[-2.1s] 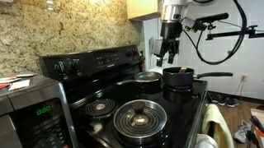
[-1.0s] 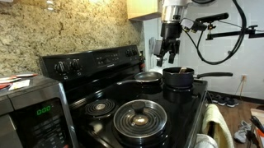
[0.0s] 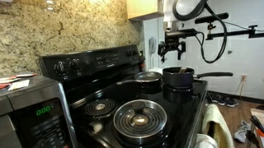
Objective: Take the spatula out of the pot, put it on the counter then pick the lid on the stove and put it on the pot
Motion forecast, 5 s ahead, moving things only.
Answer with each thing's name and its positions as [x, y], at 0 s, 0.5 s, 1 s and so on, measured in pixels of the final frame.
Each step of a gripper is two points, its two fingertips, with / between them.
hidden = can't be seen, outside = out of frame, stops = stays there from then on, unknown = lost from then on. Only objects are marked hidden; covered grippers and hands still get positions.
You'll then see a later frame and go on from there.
wooden slotted spatula: [181, 73] [181, 73] [181, 73] [181, 73] [181, 73] [181, 73] [180, 72] [179, 71] [178, 68] [172, 61] [162, 59]
gripper: [179, 60]/[164, 62] [176, 58]/[161, 59] [188, 59]/[172, 62] [195, 64]/[178, 67] [193, 67]/[177, 69] [190, 70]/[173, 71] [187, 72]/[175, 73] [184, 73]/[179, 74] [183, 67]/[178, 68] [180, 59]/[175, 61] [170, 58]/[166, 60]

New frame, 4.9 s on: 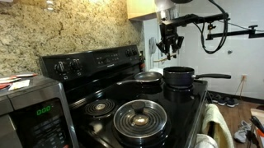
wooden slotted spatula: [165, 59] [155, 58] [150, 57] [157, 56] [153, 59] [146, 66] [141, 69] [138, 76] [137, 85] [133, 70] [139, 92]
gripper: [174, 58]/[169, 59] [169, 58]/[164, 60] [164, 56]/[161, 57] [179, 53]/[177, 54] [176, 56]/[176, 56] [171, 62]/[173, 62] [171, 63]/[173, 63] [166, 68]/[170, 69] [168, 73]/[173, 74] [165, 67]/[171, 67] [167, 77]/[173, 77]

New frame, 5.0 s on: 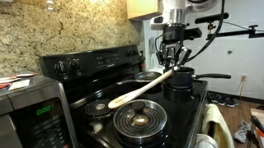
wooden slotted spatula: [139, 92] [135, 109] [129, 119] [118, 136] [114, 142] hidden hidden hidden hidden hidden hidden
gripper: [167, 77]/[173, 77] [163, 84]/[170, 84] [158, 87]/[165, 88] [137, 108]/[145, 109] [136, 107]/[144, 109] [105, 146]/[116, 146] outside outside outside outside outside

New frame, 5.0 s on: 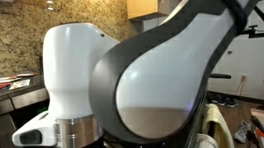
gripper: outside outside outside outside outside [120, 115]/[146, 124] [125, 107]/[147, 116] [136, 96]/[148, 107] [142, 97]/[151, 109] [147, 95]/[150, 109] [149, 98]/[146, 113]

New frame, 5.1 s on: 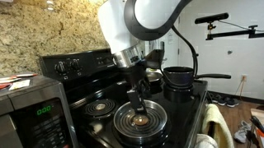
glass lid with black knob: [140, 120] [140, 120] [140, 120] [140, 120] [141, 120] [141, 119] [141, 119] [145, 116] stops
gripper: [150, 98]/[144, 113] [146, 96]/[136, 110] [145, 100]/[134, 114] [142, 101]/[128, 114] [149, 101]/[134, 113] [148, 104]/[139, 112] [149, 104]/[139, 111] [157, 86]/[149, 94] [160, 80]/[147, 92] [154, 86]/[138, 96] [153, 88]/[136, 97]

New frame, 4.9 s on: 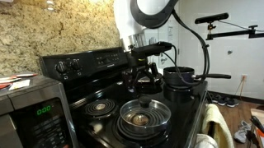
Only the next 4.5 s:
glass lid with black knob: [145, 116] [145, 116] [145, 116] [145, 116] [145, 115] [151, 110] [162, 97] [173, 78] [178, 69] [177, 68]
gripper: [153, 88]/[136, 97] [153, 92]/[136, 100] [155, 96]/[138, 103] [152, 101]/[138, 106] [151, 102]/[141, 106] [156, 98]/[147, 103] [164, 87]/[156, 92] [177, 64]/[169, 69] [181, 56]/[174, 61] [180, 58]/[173, 63]

